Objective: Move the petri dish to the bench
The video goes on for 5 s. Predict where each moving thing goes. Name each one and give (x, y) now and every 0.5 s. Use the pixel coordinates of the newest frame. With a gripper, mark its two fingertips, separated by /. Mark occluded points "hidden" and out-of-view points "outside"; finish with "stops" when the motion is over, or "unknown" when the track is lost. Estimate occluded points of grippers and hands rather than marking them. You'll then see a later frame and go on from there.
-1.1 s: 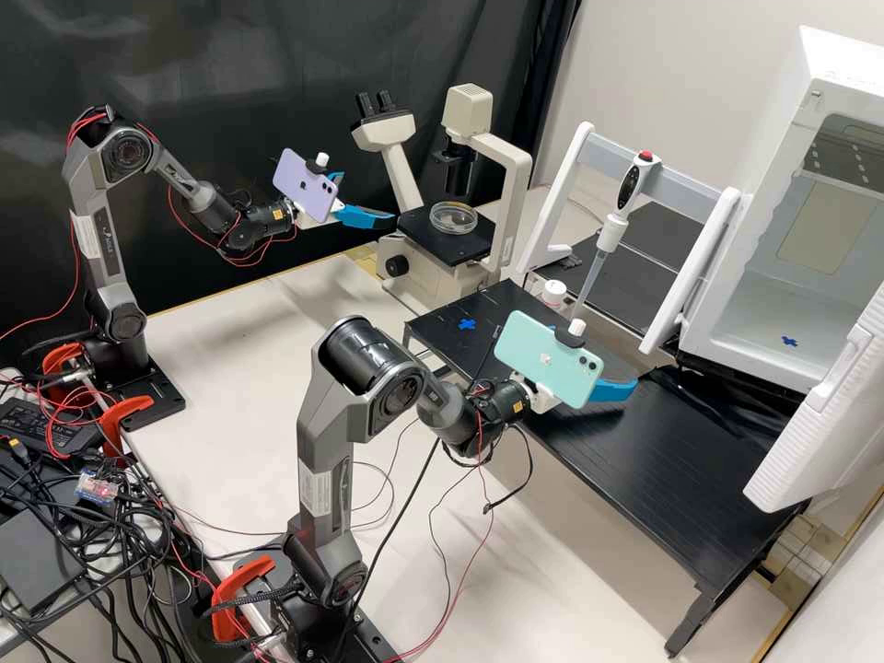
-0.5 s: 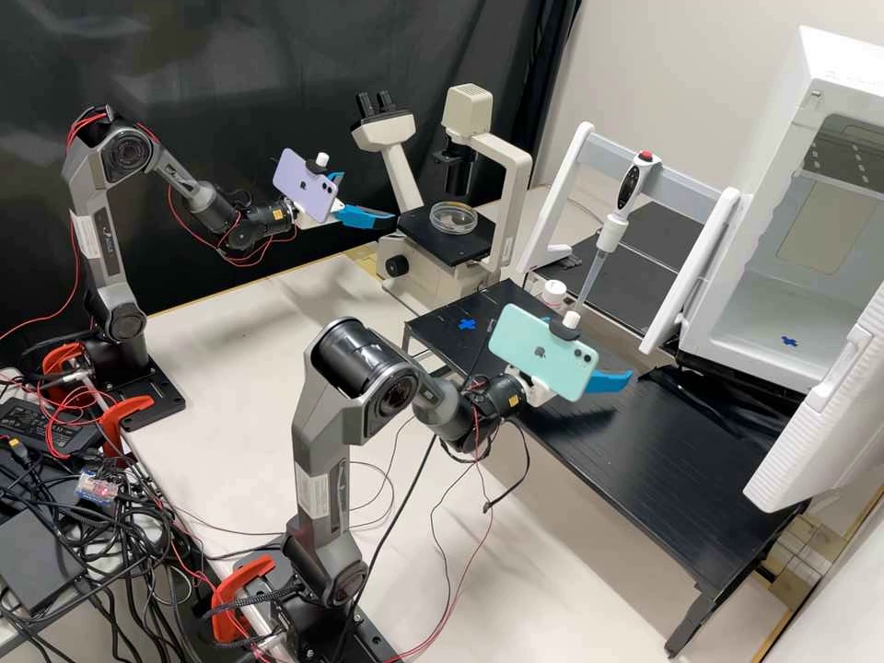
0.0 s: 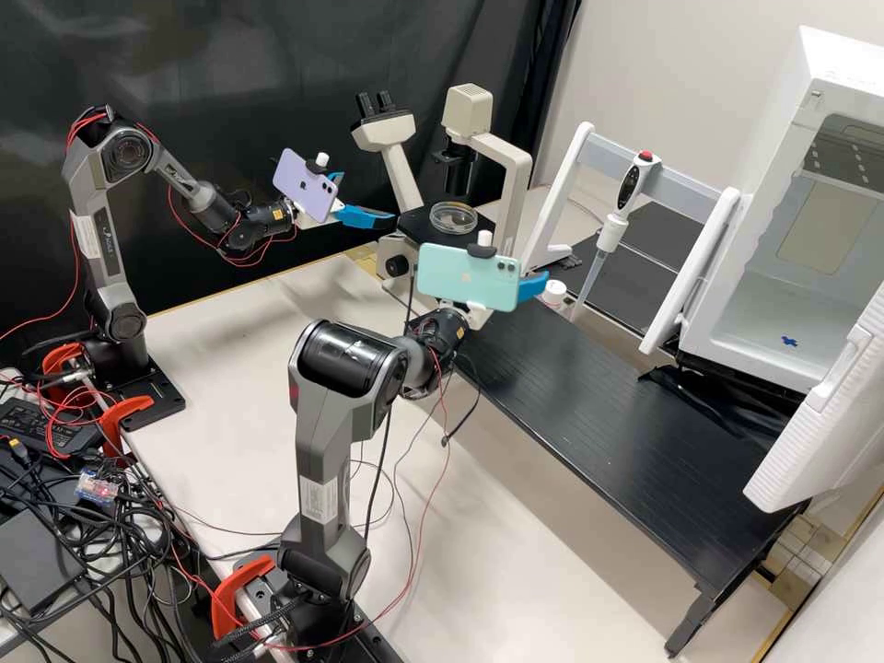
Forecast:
clear petri dish: (453, 217) (453, 217) (453, 217) (453, 217) (453, 217) (453, 217) (453, 217) (455, 218) (456, 225) (462, 241) (468, 266)
robot's right gripper: (548, 278)/(474, 255) (497, 235)/(426, 225) (486, 229)/(419, 215) (500, 228)/(437, 207) (479, 238)/(445, 228) (476, 242)/(443, 232) (477, 246)/(443, 235) (485, 252)/(451, 241) (486, 254)/(450, 246) (486, 244)/(445, 234) (501, 289)/(459, 277)

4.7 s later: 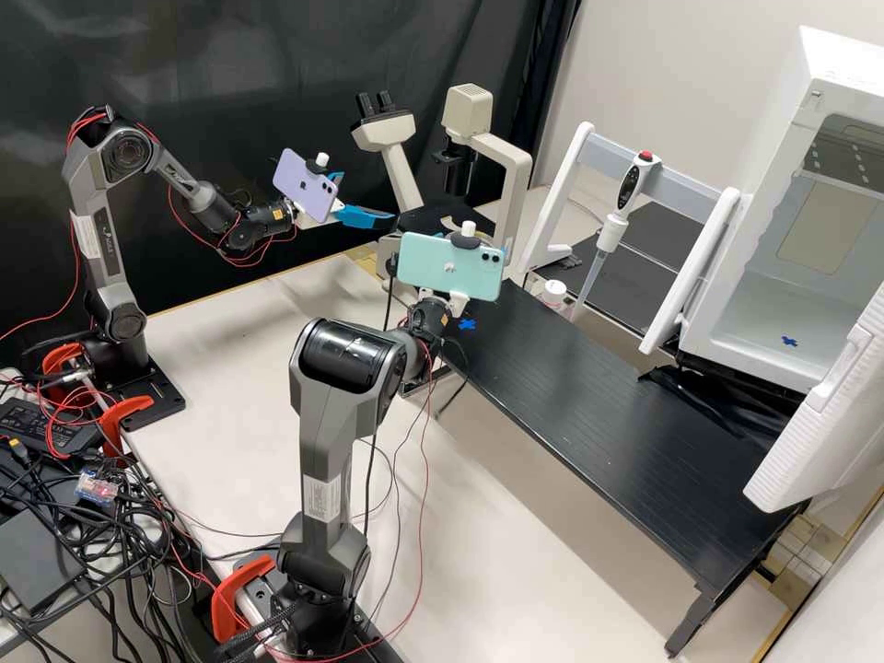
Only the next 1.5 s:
clear petri dish: (467, 250) (469, 276) (471, 302) (472, 318)
robot's right gripper: (495, 250)/(453, 239) (499, 310)/(458, 298) (499, 325)/(458, 311) (510, 333)/(435, 311)

